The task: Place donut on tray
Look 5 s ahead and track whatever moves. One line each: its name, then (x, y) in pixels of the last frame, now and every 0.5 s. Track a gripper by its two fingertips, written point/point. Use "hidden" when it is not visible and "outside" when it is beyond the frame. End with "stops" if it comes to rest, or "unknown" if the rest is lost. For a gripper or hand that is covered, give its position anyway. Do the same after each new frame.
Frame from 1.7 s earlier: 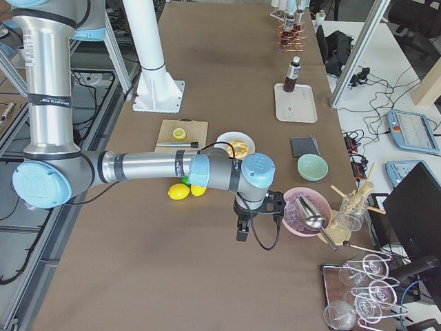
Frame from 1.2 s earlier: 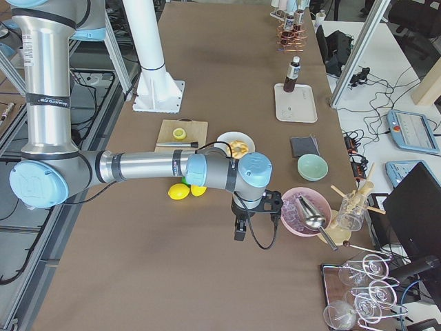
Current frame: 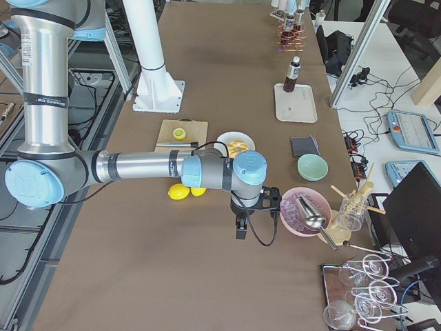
robot gripper: (240, 239)/(240, 237) (242, 238)/(242, 235) (244, 236)/(244, 234) (246, 235)/(246, 232) (245, 234)/(245, 231) (247, 223)/(247, 220) (247, 196)/(247, 194) (242, 176)/(242, 174) (234, 173)/(234, 170) (231, 174)/(232, 167) (229, 175)/(230, 164)

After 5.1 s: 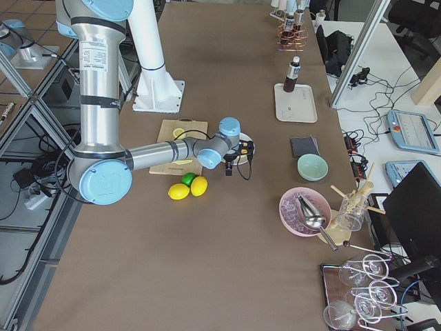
white plate with donut: (234, 148) (234, 148) (238, 139) (250, 128) (268, 116) (284, 106) (295, 100) (296, 101) stops
robot gripper: (229, 176)/(230, 163) (229, 171)/(229, 165) (232, 160)/(233, 157) (245, 147)/(245, 144) (262, 133)/(263, 130) (276, 122)/(277, 119) (286, 115)/(287, 112) (287, 115)/(288, 111) (287, 116)/(289, 110) (284, 120)/(286, 114) (273, 134)/(274, 129)

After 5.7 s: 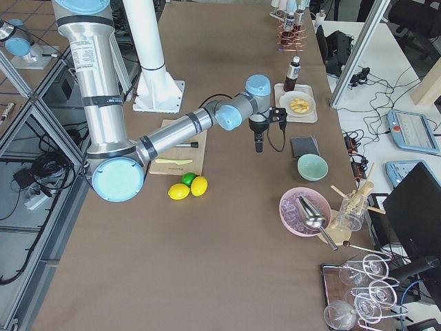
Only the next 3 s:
robot gripper: (259, 152)/(259, 149) (258, 194)/(261, 192) (255, 231)/(261, 229) (249, 238)/(253, 236) (245, 243)/(248, 240) (246, 240)/(249, 238) (247, 239)/(250, 236)

